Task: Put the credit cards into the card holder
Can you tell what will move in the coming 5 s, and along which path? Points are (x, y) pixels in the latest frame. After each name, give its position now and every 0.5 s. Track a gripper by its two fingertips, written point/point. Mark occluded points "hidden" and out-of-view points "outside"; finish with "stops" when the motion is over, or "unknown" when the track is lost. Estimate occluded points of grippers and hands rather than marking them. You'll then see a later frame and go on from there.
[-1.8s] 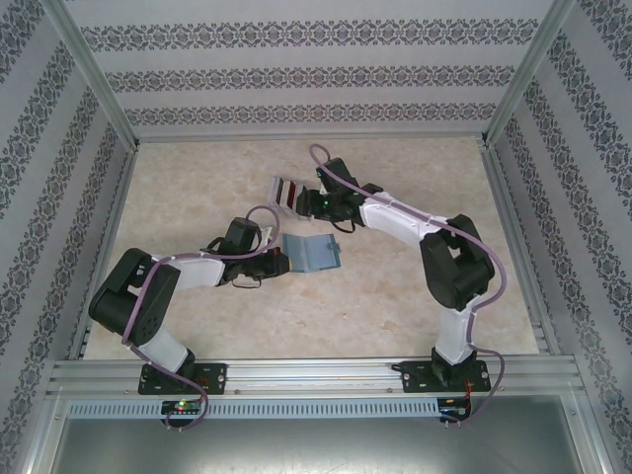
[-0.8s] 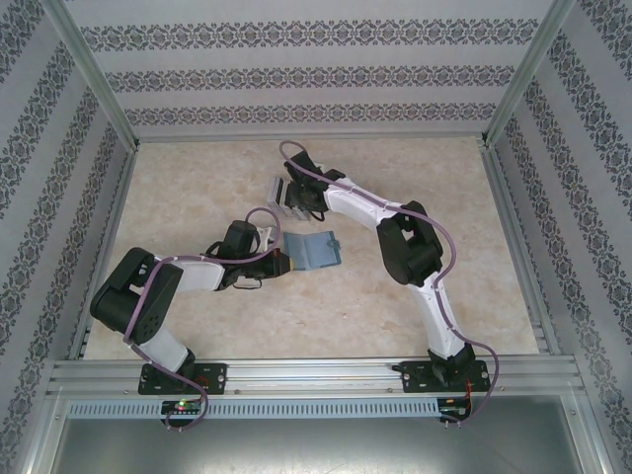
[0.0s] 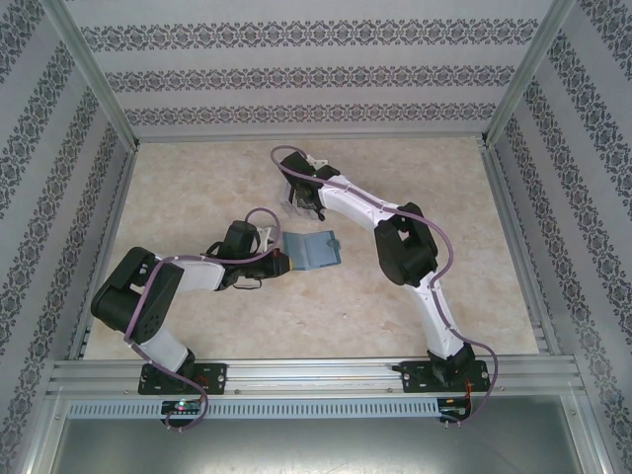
blue card holder: (312, 252) (312, 252) (313, 252) (313, 252) (314, 252) (319, 254) (326, 257) stops
black credit card: hidden hidden hidden hidden (306, 193) (318, 217) (330, 249) (335, 259) (333, 261) stops
robot's left gripper: (291, 265)/(291, 265) (291, 266)/(291, 266) (291, 267)/(291, 267) (291, 267)/(292, 267) (292, 267)/(292, 267) (297, 269)/(297, 269) (303, 272)/(305, 272) (303, 270)/(309, 269) (294, 263)/(304, 263) (292, 264)/(292, 264) (289, 263)/(289, 263)
robot's right gripper: (311, 197)/(329, 197) (315, 194)/(325, 193) (318, 194)/(319, 194) (317, 196)/(318, 196) (316, 189)/(316, 188) (338, 209)/(338, 209) (342, 254)/(342, 254) stops

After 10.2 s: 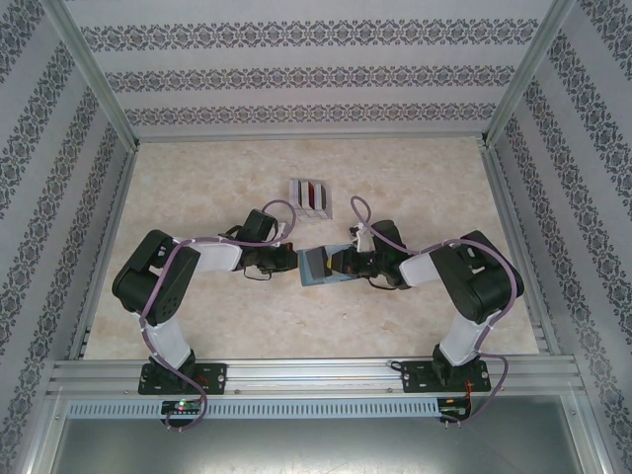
robot's right gripper: (327, 264)/(330, 265) (328, 268)/(329, 269) (324, 271)/(325, 271) (322, 272)/(323, 272) (326, 264)/(332, 265) (336, 267)/(347, 269) (337, 270)/(349, 273) (332, 270)/(343, 273) (318, 266)/(328, 270) (304, 264)/(314, 267) (318, 250)/(329, 252)

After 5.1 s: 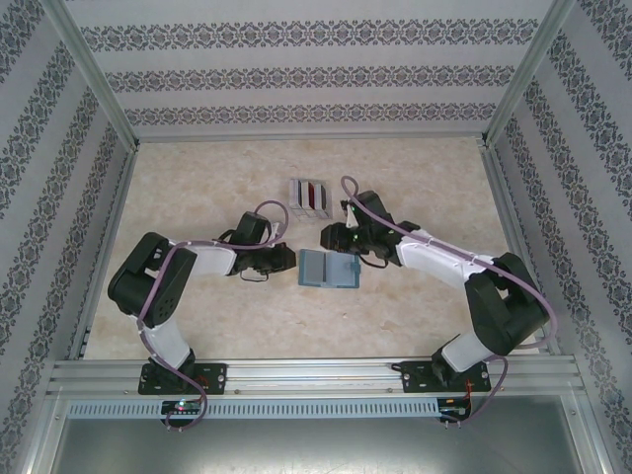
clear card rack: (310, 199) (310, 199) (310, 199) (312, 198) (314, 198) (317, 198) (320, 198) (324, 199) stops
robot's left gripper: (293, 263)/(296, 263) (263, 257)/(272, 255) (255, 254)/(267, 251) (254, 254)/(266, 251) (254, 254)/(265, 251) (252, 256)/(264, 253) (252, 256)/(264, 254) (254, 258)/(265, 255) (256, 261)/(268, 259) stops
robot's right gripper: (323, 240)/(334, 242) (316, 196)/(331, 197) (310, 199)/(327, 199) (315, 198)/(330, 197) (320, 199)/(334, 199) (327, 198)/(341, 196) (330, 195)/(343, 192) (336, 195)/(339, 194) stops

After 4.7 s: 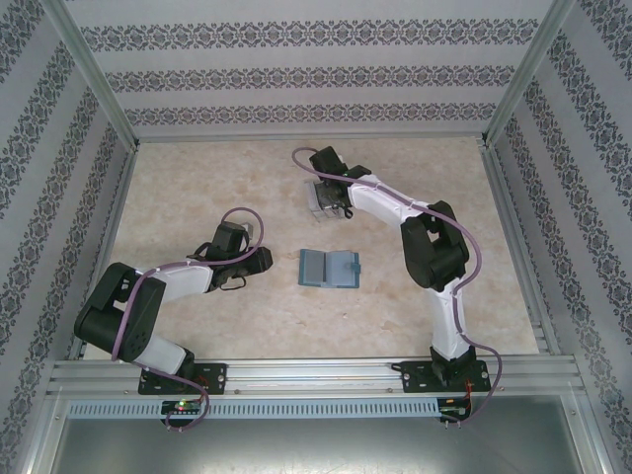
black credit card: (325, 195) hidden hidden hidden (322, 197) (330, 196) (351, 204) (347, 265) (338, 269) (333, 268) (329, 267)
robot's left gripper: (257, 261)/(269, 259) (258, 262)/(270, 259) (258, 261)/(270, 259) (259, 261)/(270, 258) (259, 260)/(271, 258) (260, 260)/(271, 257) (262, 260)/(274, 258) (283, 264)/(294, 263) (297, 265)/(304, 266) stops
robot's right gripper: (337, 194)/(338, 194) (336, 195)/(341, 194) (338, 196)/(345, 193) (340, 194)/(342, 193) (338, 196)/(338, 196) (343, 191)/(344, 191) (355, 206)/(356, 206) (354, 263)/(355, 263) (346, 267)/(347, 267) (343, 266)/(344, 266) (338, 267)/(338, 268)

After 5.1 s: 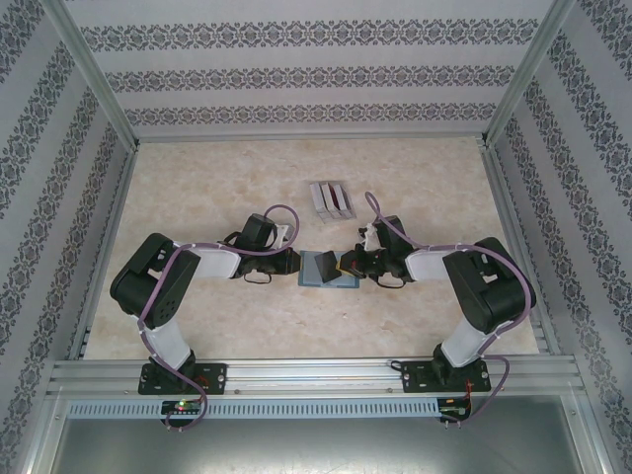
black credit card: (328, 267) (327, 266) (325, 267) (325, 267) (323, 267) (314, 268) stops
robot's right gripper: (338, 267)/(338, 267) (336, 267)/(337, 267) (336, 270)/(337, 271) (330, 269)/(337, 271) (327, 267)/(336, 268) (321, 270)/(326, 270) (320, 273)/(329, 273) (333, 279)/(348, 280) (337, 278)/(354, 280) (336, 279)/(348, 281) (327, 271)/(338, 273)

